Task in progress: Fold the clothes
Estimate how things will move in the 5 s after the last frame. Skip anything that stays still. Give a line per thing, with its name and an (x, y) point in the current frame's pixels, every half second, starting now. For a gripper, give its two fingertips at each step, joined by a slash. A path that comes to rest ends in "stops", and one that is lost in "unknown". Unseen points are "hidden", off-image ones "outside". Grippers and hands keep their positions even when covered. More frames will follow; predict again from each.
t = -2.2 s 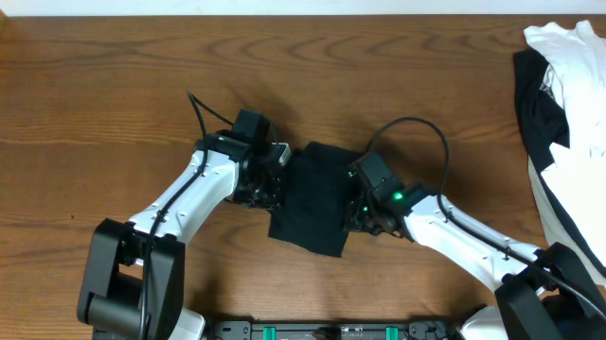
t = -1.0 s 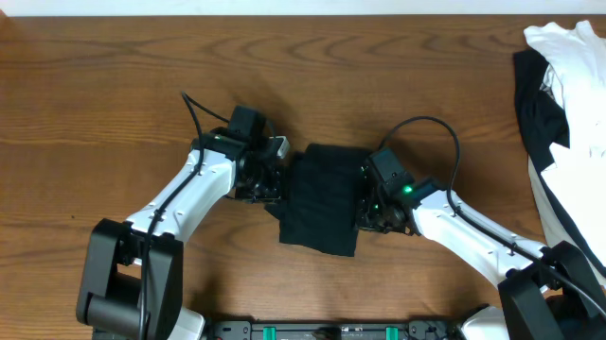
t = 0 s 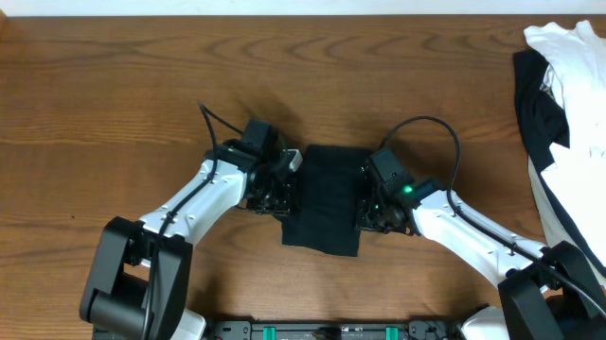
folded black garment: (325, 200) (326, 200) (326, 200) (320, 198) (313, 200) (295, 187) (277, 174) (259, 161) (153, 144) (129, 154) (132, 154)
robot's left gripper: (297, 208)/(301, 209) (288, 210)/(289, 210) (282, 208)/(283, 208) (275, 216)/(276, 216) (254, 207)/(279, 207) (252, 197)/(283, 197) (298, 212)/(299, 212) (228, 156)/(229, 156) (127, 154)/(128, 153) (98, 181)/(120, 147) (126, 171)/(141, 136)
robot's right gripper: (361, 220)/(361, 220) (363, 222)/(363, 222) (368, 219)/(368, 219) (371, 219)/(372, 219) (377, 213)/(385, 215) (381, 217)/(388, 218) (382, 219)/(389, 220) (389, 225)/(395, 225) (392, 230)/(397, 230) stops

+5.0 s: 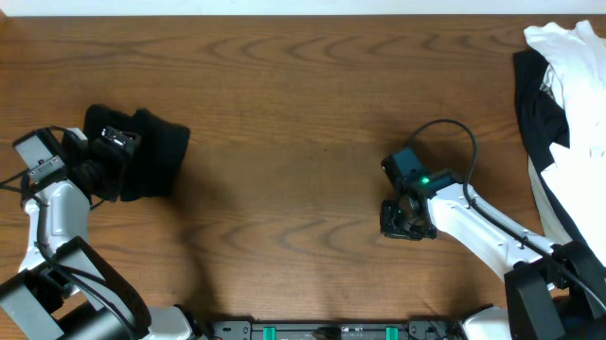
robot's left gripper: (126, 171)/(141, 136) (129, 172)/(143, 137) (117, 178)/(135, 140) (110, 150)/(138, 119) (135, 178)/(157, 147) (132, 177)/(152, 146) (124, 178)/(143, 145) (158, 132)/(197, 118) (231, 167)/(276, 174) (203, 173)/(254, 183) (182, 192)/(236, 199)
robot's right gripper: (393, 231)/(398, 232) (392, 231)/(398, 232) (392, 231)/(399, 232) (393, 232)/(399, 232) (394, 235)/(401, 236) (395, 235)/(401, 236) (395, 235)/(400, 236) (392, 202)/(401, 203) (399, 170)/(446, 176) (431, 166)/(486, 171) (442, 206)/(494, 216)

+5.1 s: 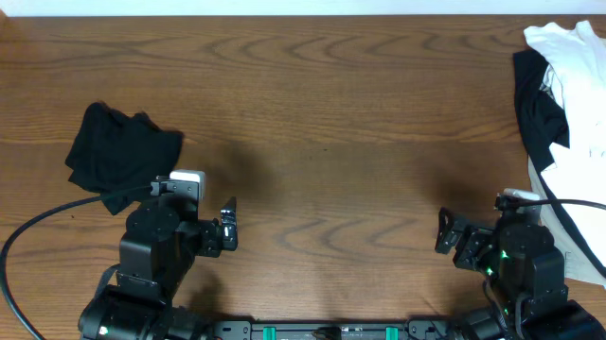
robot's left gripper: (182, 192)/(235, 199) (181, 192)/(235, 198) (181, 192)/(235, 198) (181, 192)/(235, 198) (181, 192)/(234, 198) (181, 192)/(234, 198) (181, 192)/(234, 198) (181, 192)/(234, 199) (177, 201)/(231, 208) (192, 241)/(237, 245) (180, 203)/(228, 204)
robot's right gripper: (442, 209)/(494, 220) (443, 217)/(495, 227) (455, 226)/(506, 239) (464, 201)/(516, 210) (443, 193)/(492, 198) (443, 193)/(491, 198) (444, 188)/(494, 193) stops

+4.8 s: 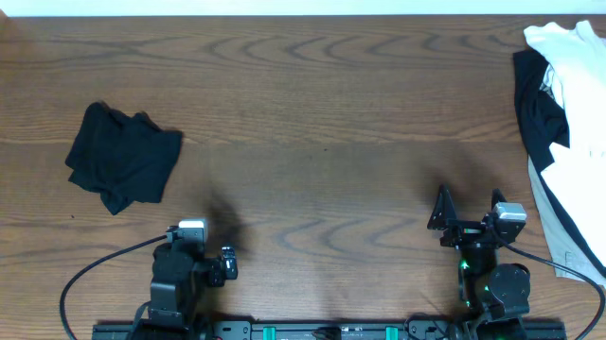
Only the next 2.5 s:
robot's left gripper: (186, 235)/(231, 236) (167, 181)/(220, 183) (168, 192)/(217, 189) stops

